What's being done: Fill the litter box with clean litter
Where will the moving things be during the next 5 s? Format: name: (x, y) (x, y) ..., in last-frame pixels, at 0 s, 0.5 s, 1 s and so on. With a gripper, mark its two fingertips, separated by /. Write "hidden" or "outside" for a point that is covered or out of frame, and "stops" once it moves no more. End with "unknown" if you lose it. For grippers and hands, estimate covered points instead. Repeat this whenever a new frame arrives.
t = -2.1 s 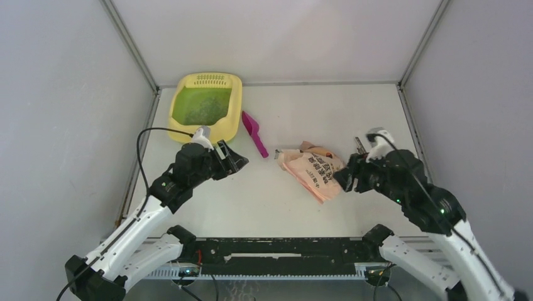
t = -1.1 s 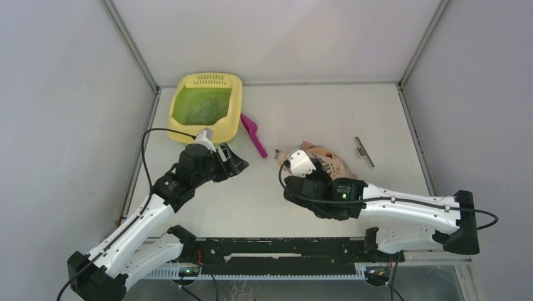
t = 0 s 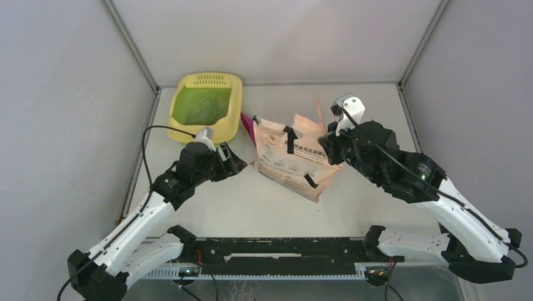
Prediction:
pink cat litter bag: (295, 155) (336, 143) (306, 177) (291, 175) (285, 173) (286, 173) (286, 174) (283, 173) (278, 172) (270, 172) (261, 172)
robot's left gripper: (231, 169)/(246, 164) (230, 169)/(245, 164) (228, 169)/(243, 164) (244, 183)/(258, 181) (266, 187)/(285, 195) (270, 178)/(286, 184) (282, 176)/(282, 176) (270, 169)/(274, 171) (268, 183)/(280, 188) (256, 177)/(256, 177) (244, 168)/(244, 168)
robot's right gripper: (322, 137)/(322, 137) (346, 133)/(346, 133) (284, 160)/(284, 160) (258, 162)/(258, 162) (267, 156)/(267, 156) (273, 157)/(273, 157) (275, 153)/(286, 152) (314, 139)/(326, 141) (316, 144)/(327, 147) (318, 144)/(329, 147) (315, 143)/(322, 144)

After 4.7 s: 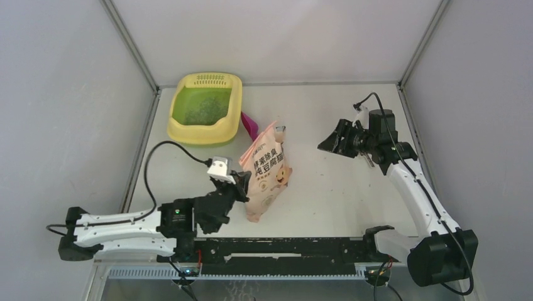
pink cat litter bag: (266, 171) (258, 172) (250, 173) (244, 175) (244, 175) (245, 175) (247, 176) (249, 177) (250, 181) (252, 184) (252, 186)
robot's left gripper: (250, 171)/(250, 171) (241, 169)/(241, 169) (228, 174)/(228, 174) (215, 176)/(215, 176) (213, 175)/(213, 175) (213, 175)/(213, 175) (208, 176)/(208, 176) (208, 175)/(208, 175) (219, 178)/(219, 178) (216, 183)/(216, 183) (215, 185)/(215, 185)
robot's right gripper: (319, 146)/(329, 149) (308, 138)/(314, 139) (291, 135)/(294, 134) (273, 137)/(274, 132) (267, 142)/(267, 136) (261, 146)/(259, 141) (265, 145)/(265, 145) (287, 152)/(287, 152) (292, 178)/(292, 178) (289, 182)/(290, 177) (284, 176)/(286, 169)

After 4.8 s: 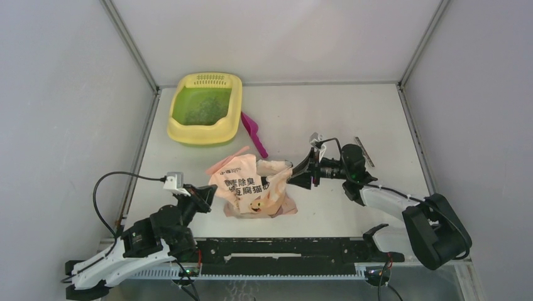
pink cat litter bag: (252, 186) (252, 186) (251, 186) (250, 185) (248, 185) (256, 177) (272, 164) (287, 152) stops
robot's left gripper: (216, 185)/(216, 185) (215, 185)/(215, 185) (215, 185)/(215, 185) (215, 185)/(215, 185) (212, 183)/(212, 183) (207, 172)/(207, 172) (220, 153)/(222, 153) (244, 144)/(251, 146) (248, 140)/(255, 141) (252, 134)/(258, 137) (250, 130)/(255, 132)
robot's right gripper: (286, 180)/(288, 173) (280, 170)/(281, 162) (276, 174)/(275, 166) (272, 174)/(271, 167) (272, 171)/(272, 171) (279, 168)/(279, 168) (297, 150)/(297, 150) (306, 144)/(306, 144) stops

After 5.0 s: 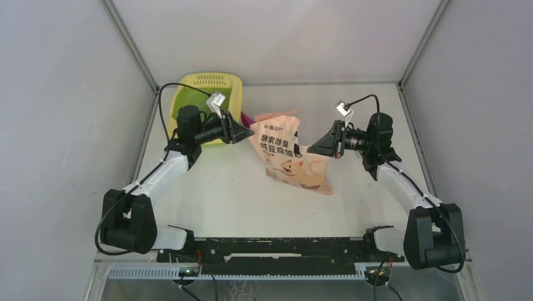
pink cat litter bag: (287, 155) (288, 155) (288, 156) (290, 145) (293, 131) (289, 149) (292, 162) (296, 170) (301, 175) (301, 179) (300, 181)
robot's left gripper: (249, 130)/(253, 132) (248, 129)/(252, 131) (256, 133)/(259, 134) (265, 123)/(265, 123) (271, 101)/(271, 101) (268, 144)/(269, 144) (262, 165)/(263, 165) (259, 175)/(259, 175) (254, 177)/(255, 177) (249, 180)/(250, 180) (250, 182)/(251, 182)
robot's right gripper: (308, 148)/(308, 148) (308, 148)/(308, 148) (307, 148)/(307, 148) (310, 133)/(310, 133) (319, 110)/(319, 110) (307, 157)/(307, 157) (308, 177)/(308, 177) (316, 191)/(316, 191) (320, 182)/(327, 186) (309, 156)/(323, 158) (308, 182)/(321, 183)

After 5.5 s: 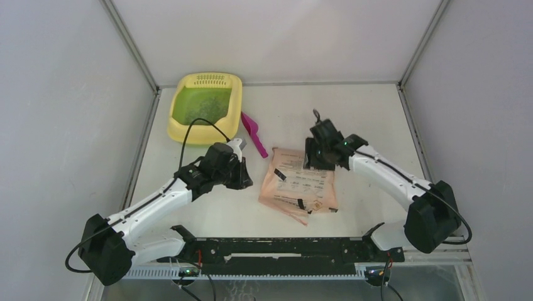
robot's left gripper: (251, 183)/(252, 183) (251, 181)/(252, 181) (251, 182)/(252, 182) (250, 182)/(251, 183) (250, 183)/(251, 183) (250, 183)/(251, 183) (253, 185)/(255, 185) (260, 198)/(262, 199) (268, 212)/(270, 213) (277, 227)/(279, 228) (291, 219)/(293, 220)
robot's right gripper: (306, 167)/(319, 168) (293, 153)/(304, 154) (293, 164)/(305, 163) (277, 162)/(289, 160) (286, 174)/(298, 172) (318, 166)/(330, 167) (319, 179)/(329, 180) (319, 173)/(322, 173) (320, 182)/(322, 182) (322, 170)/(325, 170) (327, 179)/(330, 179)

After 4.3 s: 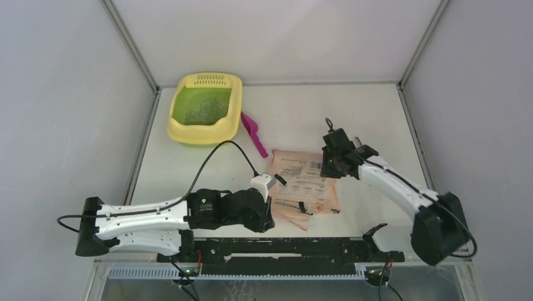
robot's left gripper: (271, 223)/(274, 224) (285, 227)/(287, 228) (286, 203)/(288, 203) (284, 195)/(286, 195) (281, 193)/(283, 193) (287, 200)/(288, 201) (286, 201)/(287, 202) (285, 202)/(287, 202) (283, 195)/(284, 195) (284, 190)/(286, 190) (285, 185)/(287, 185)
robot's right gripper: (322, 175)/(325, 175) (324, 178)/(328, 178) (330, 183)/(333, 183) (330, 186)/(334, 187) (322, 197)/(325, 197) (316, 208)/(319, 208) (316, 208)/(316, 208) (320, 197)/(323, 197) (314, 205)/(315, 205) (313, 215)/(314, 215) (322, 202)/(324, 202)

